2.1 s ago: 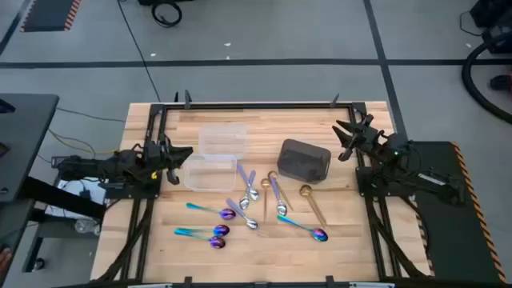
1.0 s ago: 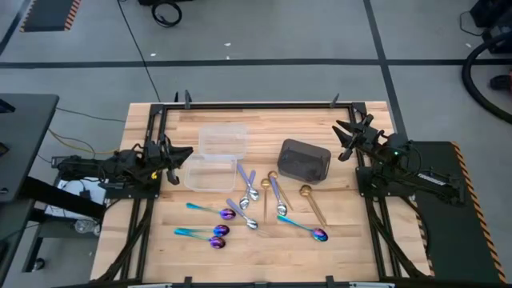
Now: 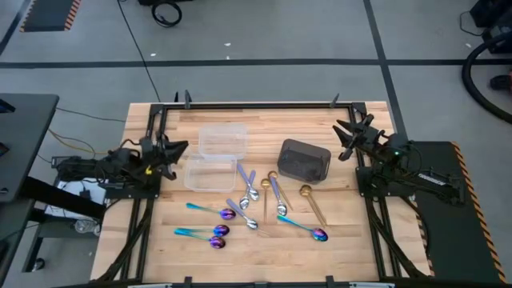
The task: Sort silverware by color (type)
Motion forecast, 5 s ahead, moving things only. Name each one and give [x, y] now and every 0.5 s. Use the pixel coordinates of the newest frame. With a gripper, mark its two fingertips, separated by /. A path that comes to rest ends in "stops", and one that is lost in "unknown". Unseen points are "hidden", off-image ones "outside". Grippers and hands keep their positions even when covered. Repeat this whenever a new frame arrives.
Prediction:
robot's left gripper: [187, 141]/[188, 143] [180, 131]/[181, 133] [198, 131]/[200, 133] [206, 131]/[207, 132] [207, 137]/[211, 144] [208, 146]/[212, 152] [207, 140]/[211, 147] [211, 156]/[213, 163] [211, 170]/[211, 177] stops
robot's right gripper: [333, 125]/[337, 119] [341, 117]/[343, 113] [319, 125]/[321, 122] [290, 142]/[292, 138] [269, 160]/[271, 155] [271, 183]/[272, 176] [281, 204]/[283, 196] [292, 213]/[295, 204] [299, 222]/[303, 213] [303, 227]/[306, 219] [306, 234]/[310, 226]

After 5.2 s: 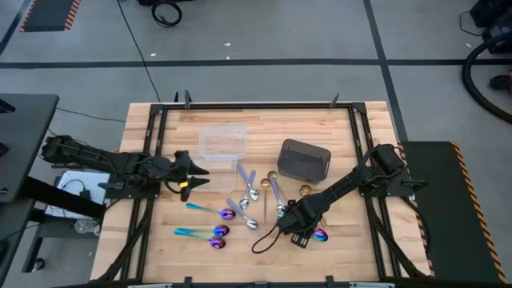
iridescent rainbow spoon: [305, 229] [306, 226] [304, 221] [300, 212] [300, 202] [299, 182] [302, 161] [302, 157] [302, 155] [307, 159] [311, 163]
robot's right gripper: [308, 234]/[311, 227] [309, 230]/[310, 229] [307, 225]/[307, 224] [303, 217]/[304, 216] [302, 206]/[303, 205] [302, 185]/[302, 183] [305, 163]/[306, 162] [306, 157]/[307, 156] [305, 157]/[306, 156] [309, 162]/[310, 161] [308, 162]/[310, 160]

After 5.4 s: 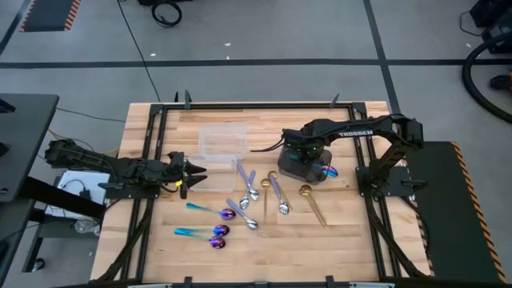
robot's left gripper: [206, 170]/[207, 176] [206, 175]/[207, 182] [204, 191]/[204, 199] [202, 202]/[201, 210] [205, 200]/[205, 208] [206, 206]/[206, 214] [204, 210]/[205, 217] [210, 207]/[210, 215] [217, 204]/[216, 212] [214, 204]/[213, 212] [213, 208]/[213, 211]
robot's right gripper: [306, 163]/[311, 158] [292, 164]/[296, 159] [265, 183]/[268, 176] [258, 195]/[260, 188] [265, 191]/[268, 184] [263, 193]/[266, 186] [263, 192]/[266, 186] [263, 194]/[265, 187] [263, 194]/[265, 187] [263, 195]/[265, 188] [270, 191]/[273, 185]

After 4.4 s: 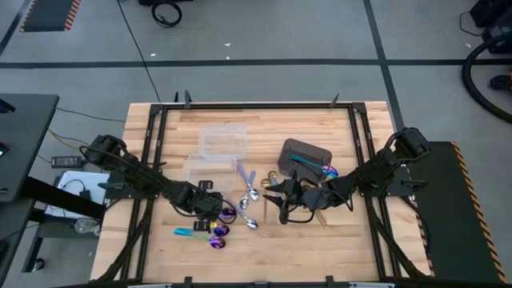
iridescent rainbow spoon: [315, 166] [315, 166] [315, 166] [315, 166] [315, 166] [315, 165] [311, 163] [304, 158] [297, 156] [296, 157] [300, 159]
robot's right gripper: [263, 195]/[265, 188] [266, 196]/[269, 189] [286, 173]/[290, 167] [308, 170]/[311, 164] [315, 169]/[318, 164] [314, 167]/[315, 166] [309, 163]/[310, 162] [301, 158]/[302, 156] [294, 152]/[295, 151] [295, 160]/[296, 159] [300, 161]/[301, 160]

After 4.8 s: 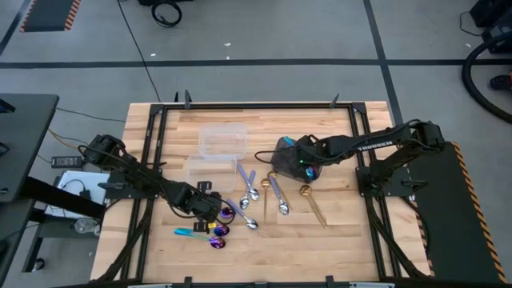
iridescent rainbow spoon: [212, 209] [212, 209] [212, 208] [215, 206] [219, 203] [224, 200] [231, 194] [242, 186] [253, 180] [262, 176] [266, 175]
robot's left gripper: [212, 207]/[211, 213] [212, 207]/[211, 214] [213, 204]/[212, 213] [212, 206]/[212, 210] [211, 207]/[211, 208] [220, 204]/[220, 205] [233, 193]/[232, 193] [245, 182]/[245, 182] [253, 181]/[253, 181] [265, 176]/[264, 176] [269, 175]/[268, 175]
robot's right gripper: [300, 159]/[301, 158] [297, 165]/[300, 163] [293, 163]/[299, 157] [285, 168]/[290, 161] [284, 172]/[288, 164] [282, 174]/[285, 166] [276, 174]/[280, 168] [267, 169]/[270, 165] [263, 159]/[266, 155] stops

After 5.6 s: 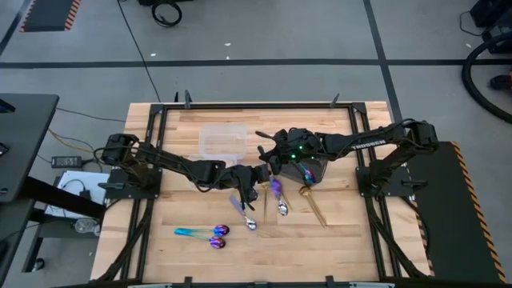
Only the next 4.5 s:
iridescent rainbow spoon: [270, 173] [278, 173] [291, 161] [298, 162] [300, 164] stops
robot's left gripper: [271, 174]/[270, 174] [271, 185]/[267, 189] [252, 206]/[249, 212] [232, 215]/[229, 221] [220, 210]/[218, 217] [209, 213]/[208, 219] [207, 213]/[207, 219] [209, 212]/[209, 219] [209, 213]/[209, 219] [210, 208]/[209, 218]
robot's right gripper: [260, 156]/[260, 156] [264, 161]/[264, 160] [278, 149]/[279, 148] [288, 149]/[289, 148] [291, 152]/[292, 151] [291, 155]/[294, 152] [289, 154]/[293, 148] [276, 157]/[279, 151] [263, 175]/[265, 169] [249, 189]/[251, 183]

